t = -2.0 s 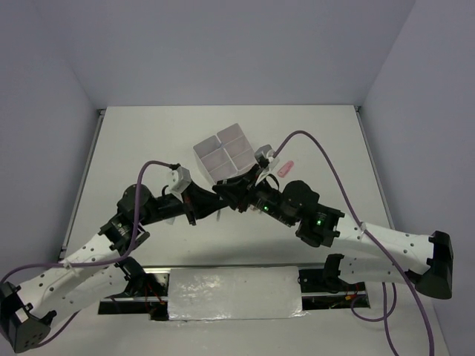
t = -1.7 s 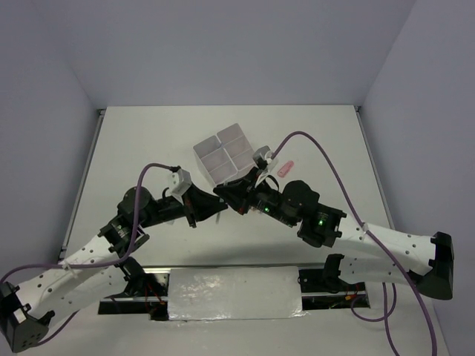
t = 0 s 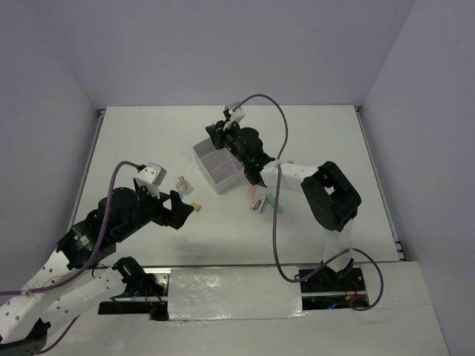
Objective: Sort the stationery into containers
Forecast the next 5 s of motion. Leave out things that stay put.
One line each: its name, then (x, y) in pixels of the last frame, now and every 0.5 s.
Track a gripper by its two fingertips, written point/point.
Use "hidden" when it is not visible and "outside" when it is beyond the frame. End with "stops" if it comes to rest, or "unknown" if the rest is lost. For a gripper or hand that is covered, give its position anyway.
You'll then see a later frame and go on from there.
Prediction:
robot's left gripper: (171, 196)/(193, 206) (173, 197)/(195, 207) (169, 194)/(192, 202) (205, 198)/(228, 205) (188, 181)/(200, 179) (175, 181)/(182, 178) (180, 181)/(188, 178) (177, 180)/(186, 177) (176, 187)/(187, 183) stops
robot's right gripper: (208, 127)/(209, 126) (206, 128)/(225, 120) (258, 144)/(283, 146) (289, 180)/(313, 187) (283, 193)/(306, 196) (278, 194)/(299, 195) (276, 195)/(297, 195) (272, 195)/(294, 195) stops

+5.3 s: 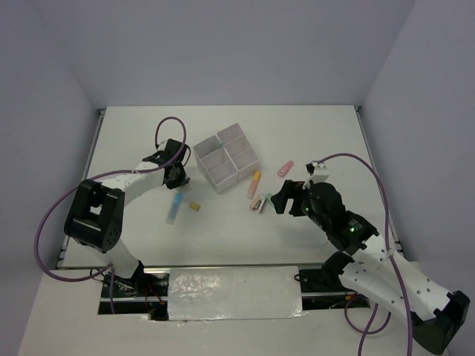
white mini stapler: (183, 184) hidden hidden hidden hidden hidden (213, 147) stops
robot's left gripper: (178, 185)/(184, 183) (181, 152)/(188, 151) (214, 146)/(219, 150) (218, 152)/(222, 156) (212, 155)/(220, 163) (206, 139)/(223, 152) (180, 187)/(202, 192) (183, 212)/(205, 216) (190, 207)/(205, 210) (185, 205)/(202, 208) (187, 203)/(203, 206)

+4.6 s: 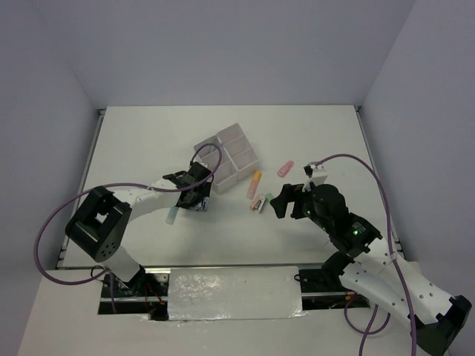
robot's left gripper: (185, 205)/(202, 208) (188, 203)/(203, 206) (194, 202)/(200, 203) (195, 205)/(201, 206) (193, 208)/(199, 209) (191, 214)/(202, 213) (195, 214)/(200, 214) (205, 190)/(210, 191) (214, 151)/(218, 153) (211, 152)/(215, 155) (209, 156)/(220, 163)

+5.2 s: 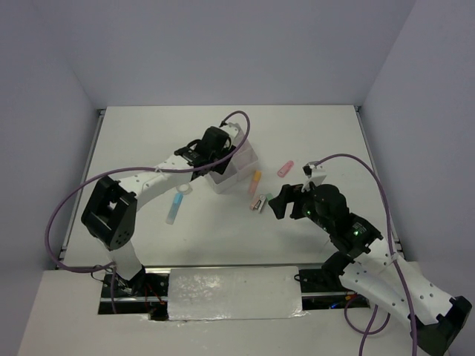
pink mini stapler: (258, 203) (258, 203) hidden hidden hidden (242, 202) (243, 208) (242, 210) hidden hidden hidden
robot's left gripper: (209, 156)/(223, 164) (184, 163)/(210, 167) (179, 199)/(202, 208) (182, 201)/(204, 210) (182, 201)/(204, 210) (198, 200)/(217, 198) (232, 207)/(247, 203) (240, 204)/(247, 203) (245, 187)/(252, 191) (219, 166)/(226, 172) (226, 158)/(233, 164)
robot's right gripper: (270, 201)/(291, 197) (255, 209)/(278, 209) (247, 201)/(266, 203) (249, 201)/(265, 203) (253, 204)/(261, 205) (240, 211)/(248, 207) (238, 214)/(245, 208) (236, 217)/(243, 210) (244, 216)/(264, 199) (265, 211)/(286, 196) (259, 215)/(280, 199)

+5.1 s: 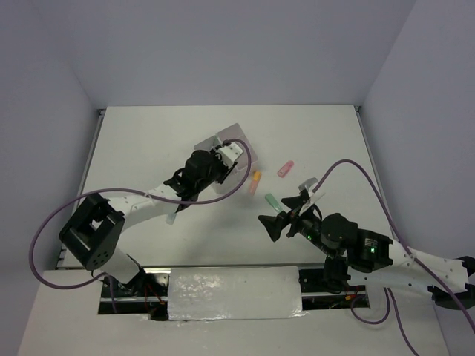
green correction tape: (274, 203) (274, 203) hidden (274, 203) (274, 203) (274, 204) (265, 194) (257, 193) (255, 192) hidden hidden
robot's left gripper: (226, 158)/(232, 164) (224, 163)/(232, 171) (218, 155)/(237, 169) (179, 163)/(205, 165) (178, 190)/(201, 198) (184, 192)/(206, 200) (214, 188)/(231, 188) (247, 183)/(262, 183) (255, 183)/(258, 183) (252, 151)/(256, 153) (233, 121)/(237, 123)
robot's right gripper: (259, 215)/(280, 200) (259, 215)/(280, 199) (256, 207)/(280, 196) (260, 201)/(283, 198) (267, 206)/(283, 202) (273, 209)/(279, 207) (265, 202)/(271, 200) (255, 202)/(260, 199) (254, 203)/(259, 201) (262, 196)/(285, 190) (266, 197)/(290, 192)

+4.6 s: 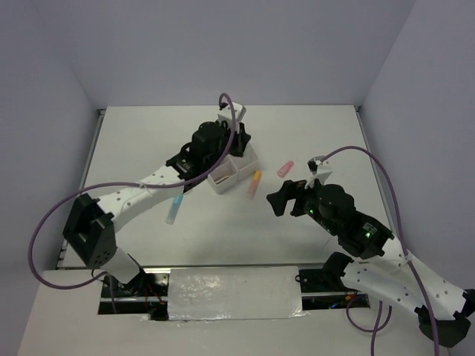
pink correction tape: (286, 169) (286, 169) (286, 169) hidden (285, 169) (284, 168) (284, 168) hidden (243, 187) (238, 185) (237, 172)
robot's left gripper: (245, 134)/(249, 135) (233, 114)/(236, 116) (231, 115)/(239, 120) (217, 109)/(239, 117) (169, 147)/(194, 151) (165, 175)/(189, 181) (167, 174)/(190, 181) (203, 175)/(220, 172) (231, 176)/(246, 175) (244, 175)/(246, 175) (241, 150)/(244, 151)
robot's right gripper: (268, 195)/(291, 190) (264, 198)/(287, 193) (259, 198)/(283, 192) (269, 178)/(293, 182) (276, 154)/(294, 162) (276, 169)/(290, 175) (281, 172)/(287, 175) (254, 183)/(260, 182) (241, 195)/(247, 191) (238, 197)/(244, 193) (250, 192)/(275, 183)

